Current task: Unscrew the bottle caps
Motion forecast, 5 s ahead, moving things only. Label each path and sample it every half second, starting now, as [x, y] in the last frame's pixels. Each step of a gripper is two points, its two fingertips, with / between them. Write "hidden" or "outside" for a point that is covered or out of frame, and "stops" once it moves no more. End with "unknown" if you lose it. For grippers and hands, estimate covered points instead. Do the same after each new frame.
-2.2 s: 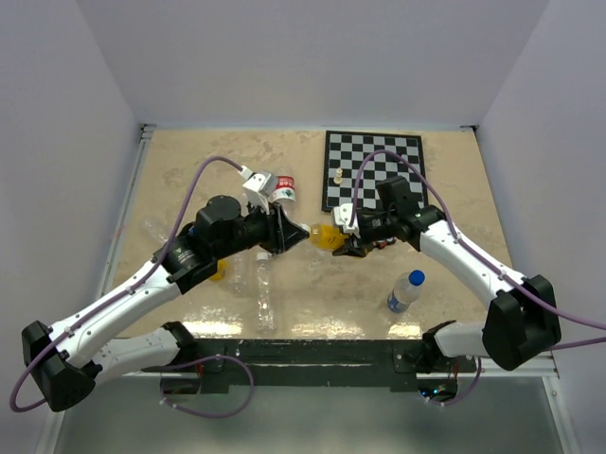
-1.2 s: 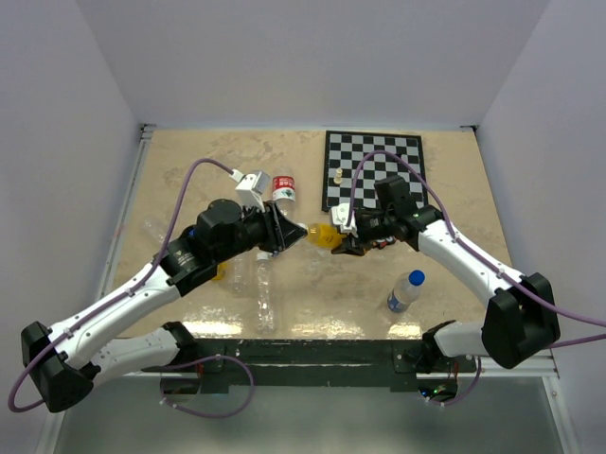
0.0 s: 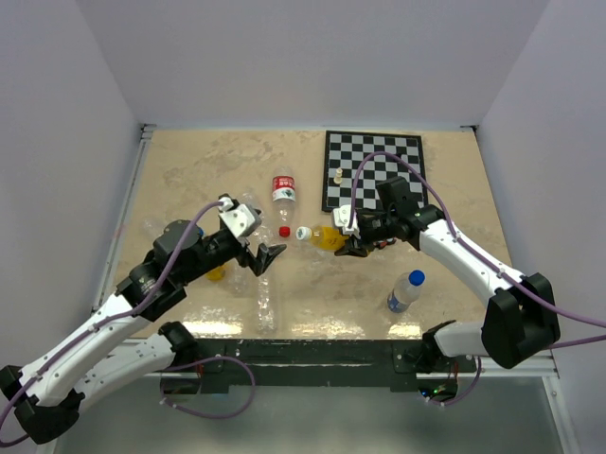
left gripper: [260, 215]/[286, 247] [264, 214]/[289, 252] [275, 217]/[293, 256] [282, 219]/[298, 258] [283, 219]/[298, 258] [284, 219]/[298, 259] [287, 220]/[300, 259] [294, 222]/[304, 255] [301, 225]/[308, 250] [304, 229]/[309, 247] [305, 233]/[308, 241]

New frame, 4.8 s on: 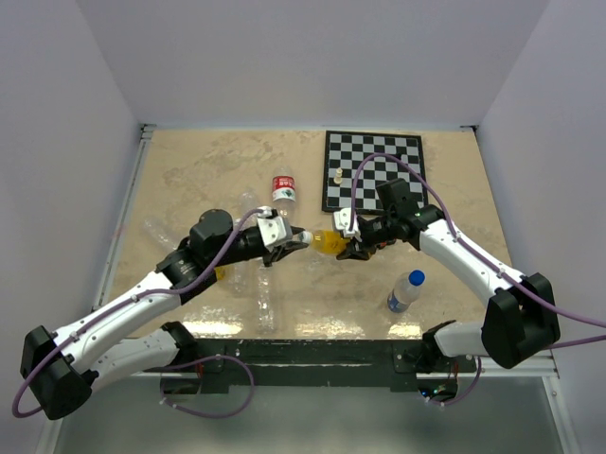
left gripper: [305, 230]/[309, 245] [305, 237]/[308, 236] [298, 239]/[305, 230] [275, 231]/[295, 236] [275, 220]/[293, 251] [282, 218]/[295, 259] [287, 219]/[297, 261] [291, 223]/[300, 263] [299, 224]/[305, 261] [303, 229]/[307, 255] [304, 233]/[308, 248]

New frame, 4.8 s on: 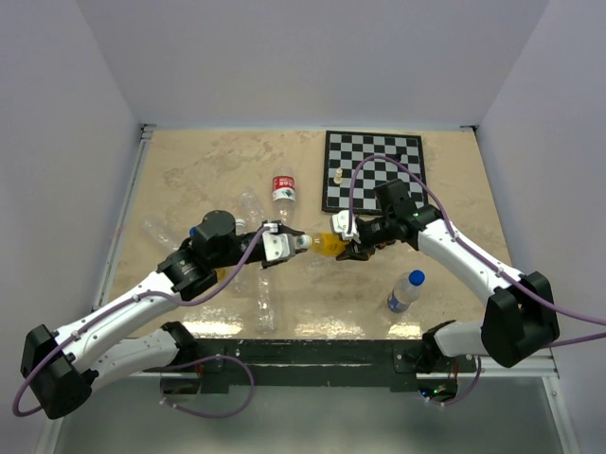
left gripper: [305, 233]/[308, 250] [303, 235]/[308, 245] [301, 240]/[305, 238] [282, 236]/[297, 235] [268, 215]/[290, 252] [283, 224]/[294, 267] [287, 225]/[294, 269] [293, 228]/[298, 271] [299, 230]/[302, 273] stops

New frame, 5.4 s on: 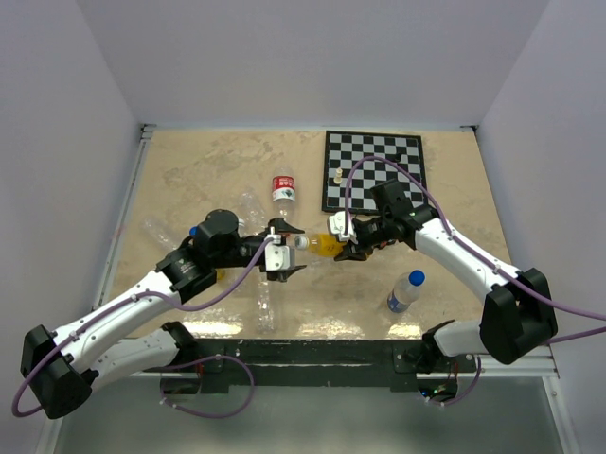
left gripper: [305, 232]/[307, 266] [306, 235]/[307, 253] [307, 238]/[311, 242] [299, 242]/[308, 237] [280, 227]/[298, 245] [276, 217]/[291, 258] [286, 222]/[295, 263] [296, 228]/[301, 264] [303, 232]/[305, 258] [305, 237]/[307, 252] [302, 240]/[305, 242]

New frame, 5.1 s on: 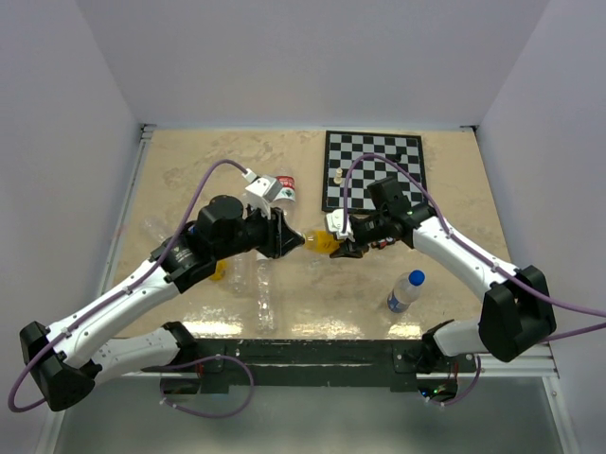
white bottle cap: [298, 238] [296, 236] [285, 227] [278, 227] [272, 229] [269, 231] [265, 230] [255, 219] [228, 193] [204, 178] [200, 179]
left gripper: [302, 240]/[305, 240] [300, 239]/[303, 237] [289, 228]/[292, 224] [282, 228]/[285, 224] [275, 230]/[279, 226] [271, 233]/[275, 228] [267, 232]/[271, 227] [256, 222]/[261, 217] [226, 197]/[236, 192] [201, 182]/[211, 176] [197, 182]/[206, 178]

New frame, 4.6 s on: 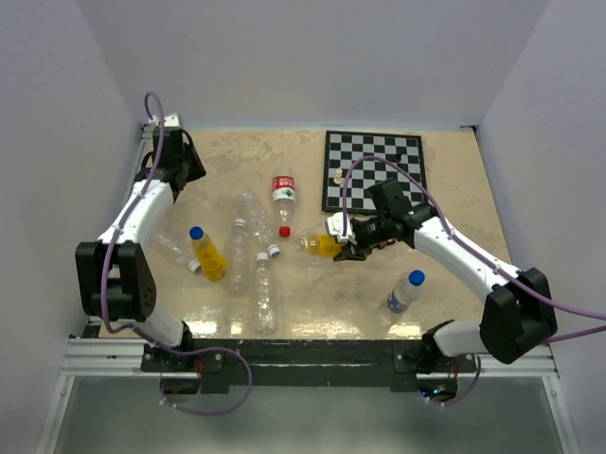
orange drink bottle: [330, 246] [330, 246] [330, 246] [330, 246] [330, 245] [329, 242] [330, 236] [334, 226] stops
white bottle cap: [199, 175] [200, 179] [201, 181] [202, 182] [206, 188] [206, 188] [206, 188] hidden hidden [206, 188] [206, 188]
left gripper: [196, 179]/[205, 173] [197, 183]/[207, 178] [197, 185]/[207, 180] [194, 182]/[207, 177] [189, 175]/[209, 166] [210, 157]/[223, 136] [247, 190]/[269, 168] [275, 223]/[299, 199] [291, 228]/[312, 204] [290, 228]/[311, 203] [298, 226]/[319, 206]
right gripper: [333, 260]/[338, 236] [333, 260]/[338, 236] [333, 260]/[338, 236] [333, 260]/[338, 236] [333, 260]/[338, 235] [328, 257]/[337, 233] [326, 252]/[338, 228] [328, 243]/[342, 220] stops

